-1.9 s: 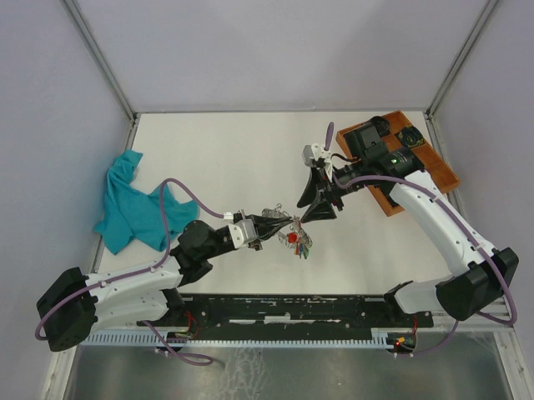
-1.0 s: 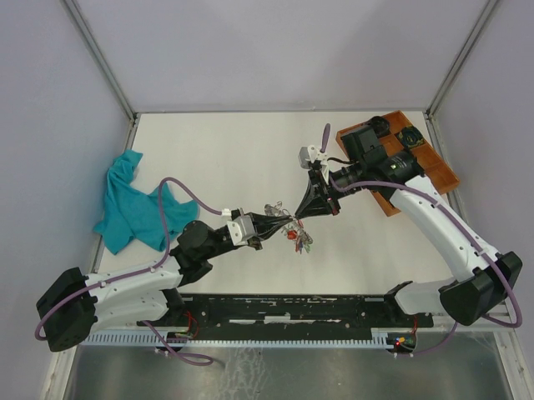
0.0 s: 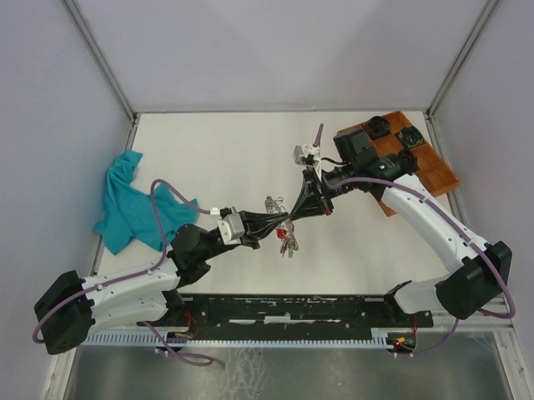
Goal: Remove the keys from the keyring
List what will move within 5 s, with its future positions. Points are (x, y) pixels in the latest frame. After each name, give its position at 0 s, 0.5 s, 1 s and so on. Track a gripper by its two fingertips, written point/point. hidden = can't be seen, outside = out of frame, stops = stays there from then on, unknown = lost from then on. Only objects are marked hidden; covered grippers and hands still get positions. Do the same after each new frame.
metal keyring with colored keys: (283, 225) (285, 227) (286, 227) (287, 227) (294, 231) (305, 236) (308, 238) (300, 232) (299, 228) (305, 228) (300, 229)
robot's left gripper: (289, 214)/(289, 214) (288, 215)/(288, 215) (290, 216)/(290, 216) (291, 216)/(291, 216) (290, 215)/(290, 216) (283, 218)/(287, 229) (295, 219)/(298, 227) (294, 217)/(294, 218) (300, 221)/(302, 225) (301, 217)/(303, 221) (305, 219)/(305, 219)
robot's right gripper: (290, 217)/(290, 217) (291, 221)/(290, 213) (292, 219)/(290, 213) (291, 219)/(290, 215) (292, 220)/(292, 220) (300, 224)/(300, 224) (310, 221)/(310, 221) (307, 219)/(307, 219) stops

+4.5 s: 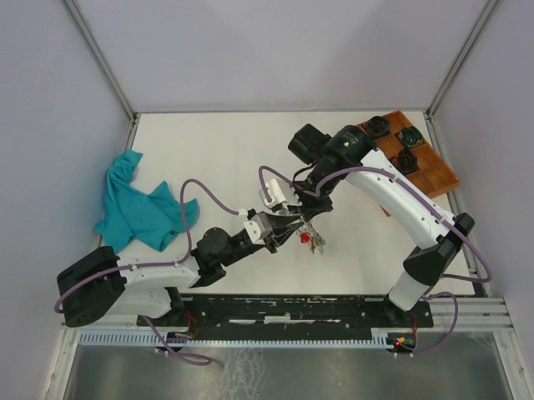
metal keyring with colored keys: (305, 228) (300, 229) (295, 229) (292, 229) (292, 227) (293, 226) (293, 226) (292, 226) (290, 227) stops
robot's left gripper: (301, 217)/(303, 221) (305, 218)/(305, 219) (302, 222)/(302, 222) (296, 219)/(296, 219) (295, 218)/(295, 218) (295, 218)/(295, 218) (293, 217)/(293, 217) stops
robot's right gripper: (305, 220)/(305, 220) (305, 220)/(305, 220) (304, 225)/(301, 217) (315, 228)/(311, 212) (301, 218)/(299, 209) (300, 215)/(299, 212) (299, 214)/(299, 214) (297, 215)/(297, 215) (297, 217)/(297, 217) stops

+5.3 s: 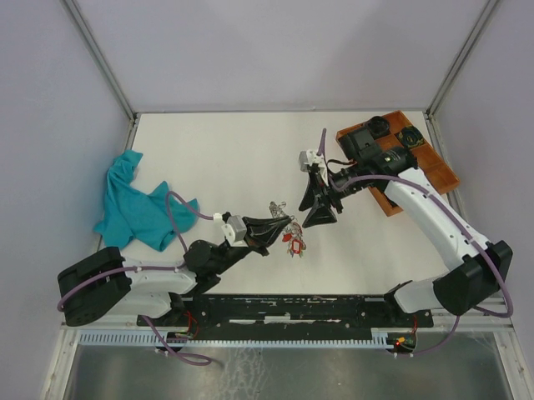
metal keyring with colored keys: (289, 228) (289, 231) (289, 233) (287, 232) (287, 235) (287, 234) (292, 236) (297, 239) (304, 236) (300, 239) (300, 240)
robot's left gripper: (291, 217)/(291, 217) (290, 220)/(290, 220) (291, 222)/(291, 222) (289, 222)/(289, 222) (289, 222)/(289, 222) (290, 223)/(290, 223) (286, 223)/(289, 228) (293, 224)/(296, 230) (298, 228)/(300, 233) (296, 224)/(298, 229) (298, 229)/(299, 233)
robot's right gripper: (302, 225)/(299, 210) (297, 221)/(293, 210) (292, 225)/(289, 218) (291, 224)/(289, 220) (290, 222)/(290, 222) (290, 223)/(290, 223) (295, 224)/(295, 224) (302, 229)/(302, 229) stops

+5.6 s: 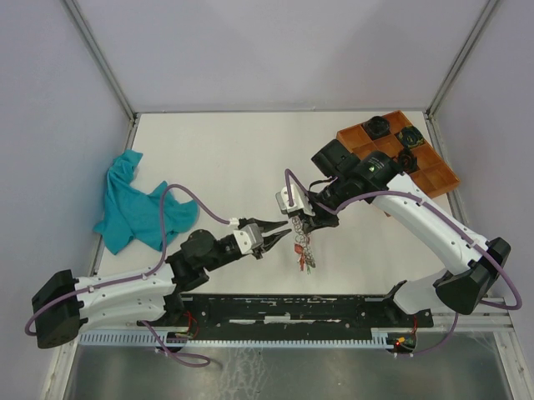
metal keyring with colored keys: (302, 242) (301, 241) (303, 241) (302, 242) (301, 241) (302, 241) (303, 240) (298, 239) (295, 237) (292, 233) (289, 230)
robot's left gripper: (289, 223)/(291, 228) (295, 227)/(298, 233) (298, 228)/(300, 235) (296, 228)/(299, 236) (299, 232)/(301, 239) (304, 231)/(305, 238) (305, 234)/(305, 234) (299, 232)/(299, 232) (293, 226)/(293, 226) (291, 223)/(291, 223) (289, 221)/(289, 221)
robot's right gripper: (304, 232)/(304, 232) (303, 232)/(303, 232) (305, 234)/(305, 234) (304, 233)/(304, 233) (304, 233)/(304, 233) (304, 233)/(304, 233) (304, 233)/(304, 233) (306, 229)/(302, 215) (301, 225)/(297, 210) (298, 223)/(295, 214) (295, 219)/(294, 215)

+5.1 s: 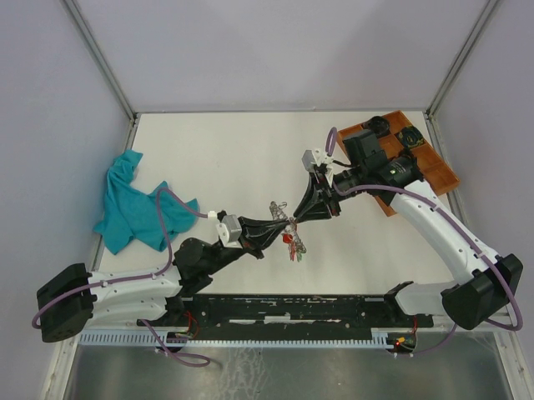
metal keyring with colored keys: (289, 229) (288, 230) (286, 228) (287, 229) (288, 229) (288, 232) (292, 232) (302, 235) (309, 235) (306, 230) (303, 226)
robot's left gripper: (289, 221)/(289, 221) (288, 218)/(288, 218) (287, 214)/(287, 214) (287, 216)/(287, 216) (288, 217)/(288, 217) (289, 218)/(289, 218) (288, 219)/(289, 220) (279, 214)/(287, 228) (295, 218)/(302, 233) (297, 213)/(302, 221) (302, 215)/(305, 222)
robot's right gripper: (295, 219)/(294, 215) (294, 218)/(294, 218) (292, 216)/(292, 216) (293, 221)/(293, 221) (294, 224)/(292, 217) (291, 223)/(290, 219) (293, 222)/(293, 222) (305, 223)/(305, 223) (309, 214)/(309, 214) stops

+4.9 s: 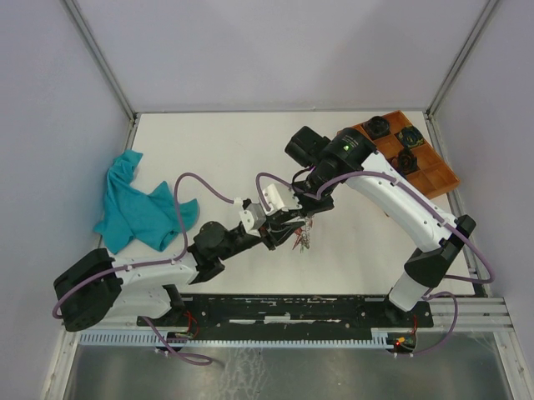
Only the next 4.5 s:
robot's left gripper: (301, 214)/(304, 221) (303, 213)/(307, 220) (303, 212)/(306, 219) (295, 213)/(299, 221) (285, 209)/(289, 216) (285, 218)/(289, 227) (292, 222)/(295, 231) (290, 218)/(293, 225) (294, 221)/(297, 229) (299, 219)/(301, 224)

